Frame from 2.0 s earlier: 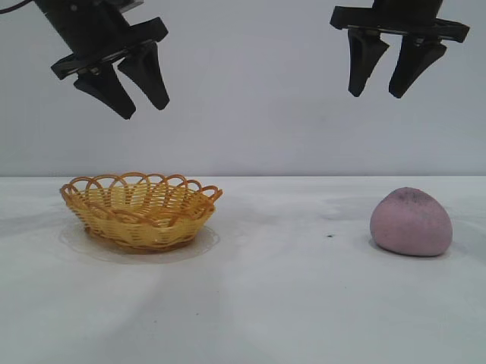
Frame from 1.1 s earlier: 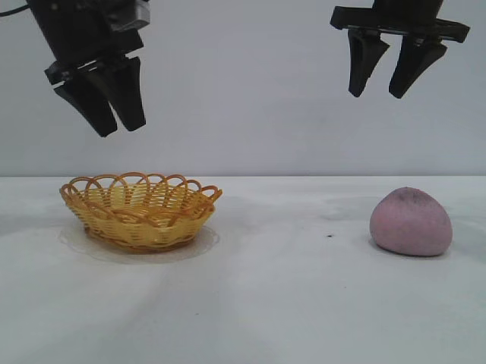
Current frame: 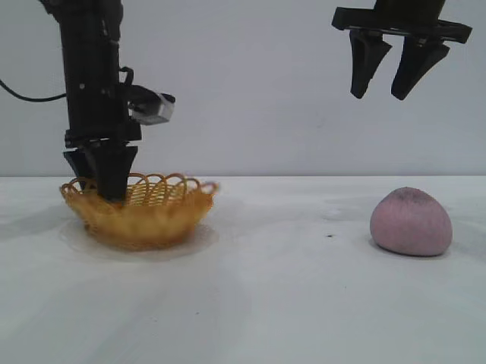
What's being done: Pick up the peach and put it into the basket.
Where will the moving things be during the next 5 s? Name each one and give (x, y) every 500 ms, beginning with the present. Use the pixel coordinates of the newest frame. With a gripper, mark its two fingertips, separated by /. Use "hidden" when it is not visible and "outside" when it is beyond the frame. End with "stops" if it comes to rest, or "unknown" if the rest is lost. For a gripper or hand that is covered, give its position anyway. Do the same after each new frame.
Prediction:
yellow wicker basket: (140, 210) (154, 193) (187, 152) (216, 166) (251, 211) (251, 213) stops
left gripper: (93, 195)/(114, 200) (101, 183)/(112, 185) (113, 138)/(126, 135) (132, 168)/(144, 154) (165, 216)/(176, 202) (143, 199)/(175, 185) (97, 166)/(163, 151) outside outside outside outside

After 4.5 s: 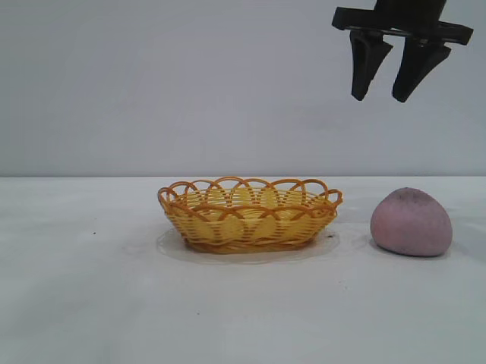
pink peach: (411, 223) (411, 223) (411, 223) (411, 223) (411, 223) (411, 223) (411, 223) (411, 223) (414, 192) (417, 157) (318, 103)
right gripper: (358, 99)/(399, 100) (359, 100)/(401, 101) (361, 101)/(402, 102) (370, 94)/(411, 94) (388, 77)/(430, 76) (411, 90)/(455, 90) (413, 134)/(457, 136) (397, 190)/(439, 191) (401, 172)/(431, 169) (412, 142)/(429, 136) (318, 85)/(336, 79)

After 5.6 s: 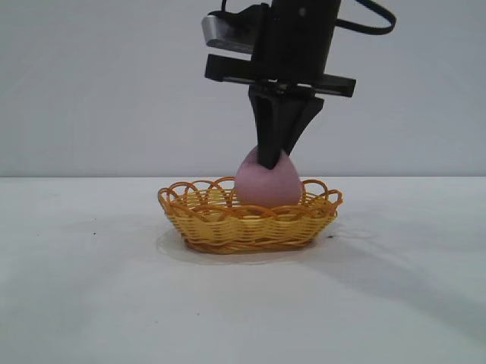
pink peach: (268, 180) (249, 192) (245, 205) stops
right gripper: (268, 167)/(283, 159) (249, 160)/(269, 155) (248, 140)/(275, 140) (363, 115)/(406, 115) (453, 99)/(484, 101) outside outside outside outside outside outside

